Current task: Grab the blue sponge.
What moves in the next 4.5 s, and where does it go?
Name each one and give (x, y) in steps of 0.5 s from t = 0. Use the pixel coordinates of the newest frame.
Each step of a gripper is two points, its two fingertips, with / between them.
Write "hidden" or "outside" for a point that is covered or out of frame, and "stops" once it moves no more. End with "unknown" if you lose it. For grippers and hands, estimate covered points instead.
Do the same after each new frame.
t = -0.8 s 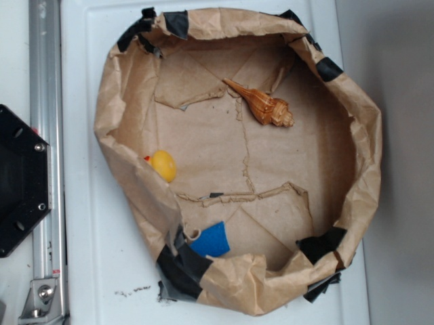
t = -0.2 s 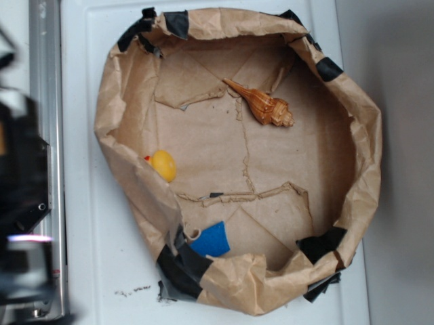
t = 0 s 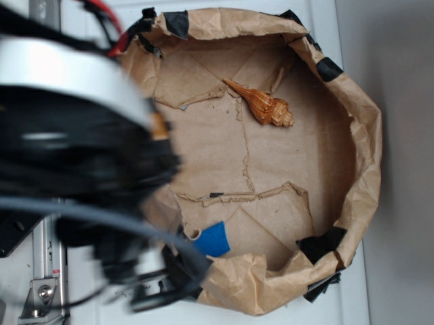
robot's right gripper: (130, 142)/(152, 229) (217, 157)/(248, 218) (207, 184)/(238, 233) (204, 200)/(234, 252) (217, 188)/(252, 251) (222, 197)/(257, 258) (203, 211)/(234, 267) (197, 246)/(225, 303) (198, 246)/(214, 286) (223, 186)/(236, 229)

